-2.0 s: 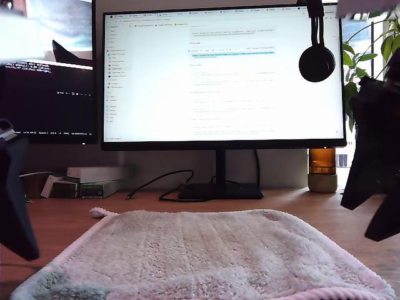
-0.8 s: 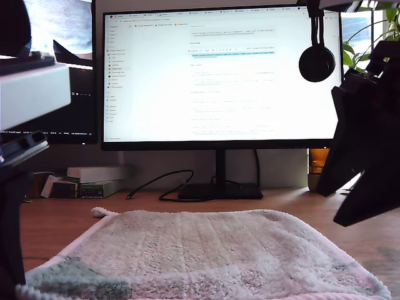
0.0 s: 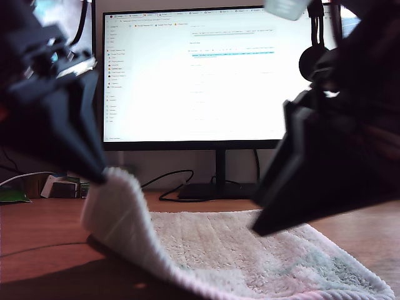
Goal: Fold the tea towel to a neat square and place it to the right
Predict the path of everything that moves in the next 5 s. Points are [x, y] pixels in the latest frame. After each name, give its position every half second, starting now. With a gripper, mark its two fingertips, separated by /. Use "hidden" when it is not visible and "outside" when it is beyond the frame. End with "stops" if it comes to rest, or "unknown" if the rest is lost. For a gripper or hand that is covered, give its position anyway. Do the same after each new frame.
pale fluffy tea towel: [220, 245] [214, 235] [210, 231] [209, 228] [209, 225] [211, 227] [214, 239] [210, 249] [199, 263] [199, 256] [207, 250]
left gripper: [106, 172]/[102, 182] [119, 146]/[116, 157] [117, 141]/[114, 153] [113, 141]/[111, 153] [108, 141]/[105, 152] [104, 144]/[101, 157] [80, 168]/[75, 181] [41, 194]/[37, 210] [7, 217]/[6, 236] [35, 199]/[30, 216] [76, 189]/[73, 203]
right gripper: [256, 201]/[258, 232] [212, 226]/[211, 241] [250, 254]/[248, 288] [288, 266]/[304, 299] [304, 245]/[311, 299] [321, 250]/[323, 288] [346, 248]/[352, 292] [378, 248]/[386, 299] [396, 250]/[398, 299] [360, 213]/[362, 250] [315, 200]/[314, 225]

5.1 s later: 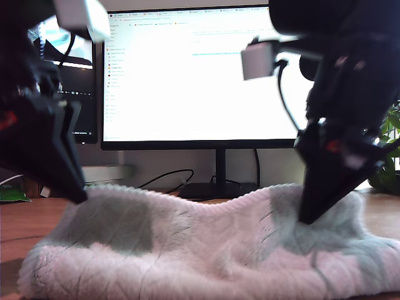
pale fluffy tea towel: [209, 249] [213, 244] [216, 240] [216, 245] [217, 250] [217, 254] [217, 254] [217, 255] [220, 254] [230, 250] [231, 253]
left gripper: [84, 187]/[82, 201] [91, 186]/[88, 197] [96, 184]/[94, 193] [98, 179]/[96, 188] [100, 175]/[97, 183] [101, 177]/[98, 184] [99, 205]/[97, 213] [97, 233]/[95, 242] [98, 252]/[96, 261] [111, 234]/[109, 241] [121, 218]/[118, 223]
right gripper: [306, 199]/[305, 221] [297, 197]/[296, 216] [288, 195]/[286, 210] [279, 186]/[278, 199] [270, 178]/[270, 188] [267, 175]/[267, 183] [285, 193]/[286, 201] [303, 211]/[304, 218] [322, 227]/[323, 234] [338, 234]/[340, 242] [327, 238]/[328, 246]

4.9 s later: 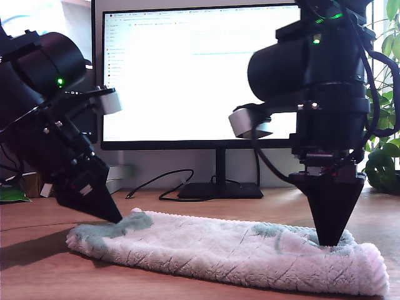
pale fluffy tea towel: [231, 253] [231, 253] [236, 252] [241, 251] [242, 251] [228, 256] [218, 259] [212, 258] [201, 257] [194, 257] [192, 256]
left gripper: [121, 217]/[118, 222] [121, 223]/[119, 229] [131, 223]/[128, 229] [140, 224]/[137, 229] [150, 223]/[147, 228] [162, 217]/[158, 222] [175, 215]/[172, 221] [190, 213]/[187, 219] [198, 212]/[195, 217] [198, 211]/[194, 216] [198, 182]/[195, 187]
right gripper: [327, 238]/[328, 246] [325, 239]/[326, 247] [318, 244]/[319, 253] [311, 249]/[312, 258] [297, 255]/[297, 264] [255, 265]/[254, 276] [229, 272]/[227, 284] [209, 272]/[206, 284] [192, 269]/[187, 280] [184, 254]/[178, 262] [196, 215]/[191, 222]

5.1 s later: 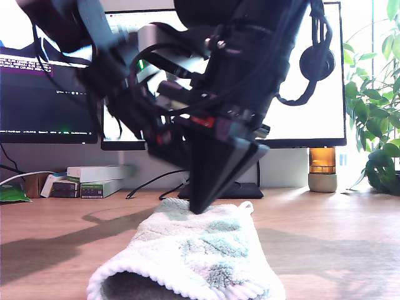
left gripper: [199, 172]/[195, 177] [175, 135]/[173, 139] [157, 88]/[154, 92] [152, 131]/[149, 138] [148, 175]/[144, 183] [148, 209]/[144, 218] [151, 238]/[147, 246] [155, 266]/[150, 274] [159, 271]/[154, 281] [151, 215]/[146, 223] [139, 186]/[134, 194]
right gripper: [201, 206]/[196, 212] [200, 193]/[195, 198] [212, 101]/[208, 106] [224, 126]/[221, 131] [236, 150]/[234, 156] [243, 188]/[241, 194] [246, 234]/[243, 242] [249, 280]/[245, 290] [261, 275]/[258, 283] [246, 213]/[245, 219] [242, 127]/[241, 132]

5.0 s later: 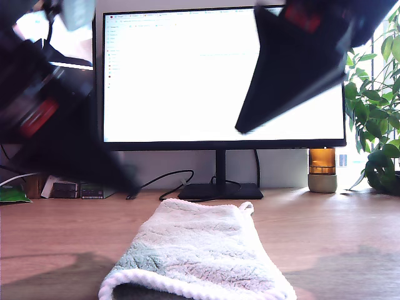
pale fluffy tea towel: [198, 256] [198, 256] [198, 256] [198, 256] [198, 256] [200, 256] [204, 251] [210, 238] [212, 230] [209, 229] [211, 232]
left gripper: [139, 186]/[134, 194] [106, 224]/[98, 238] [85, 255]/[68, 278] [110, 253]/[72, 299] [129, 255]/[98, 299] [134, 265]/[112, 299] [132, 249]/[130, 276] [153, 196]/[154, 228] [163, 163]/[165, 198] [158, 163]/[161, 197] [153, 166]/[156, 203]
right gripper: [242, 127]/[241, 132] [282, 145]/[282, 151] [313, 159]/[314, 166] [306, 158]/[309, 165] [306, 158]/[309, 165] [306, 158]/[308, 165] [280, 160]/[282, 169] [225, 171]/[225, 186] [204, 199]/[200, 220] [237, 233]/[232, 261] [264, 237]/[259, 275]

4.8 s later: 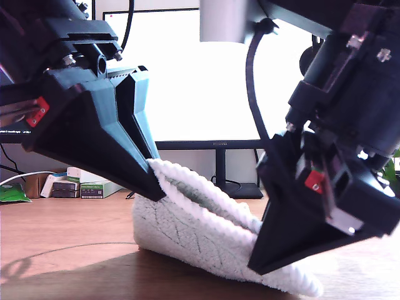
pale fluffy tea towel: [209, 229] [213, 237] [221, 249] [221, 252] [225, 243] [210, 230] [203, 229] [196, 228] [193, 233] [194, 236] [191, 242]
left gripper: [157, 163]/[161, 198] [147, 171]/[149, 210] [117, 186]/[116, 235] [101, 195]/[95, 251] [114, 183]/[114, 232] [133, 159]/[138, 189] [137, 157]/[143, 183] [141, 156]/[147, 177] [141, 168]/[147, 187] [142, 173]/[148, 193] [142, 174]/[144, 193]
right gripper: [259, 236]/[255, 271] [271, 239]/[266, 282] [284, 221]/[280, 275] [295, 205]/[295, 265] [282, 180]/[281, 223] [255, 156]/[253, 181] [246, 165]/[247, 186] [238, 173]/[242, 190] [234, 184]/[242, 198] [238, 188]/[245, 201] [244, 199]/[246, 209]

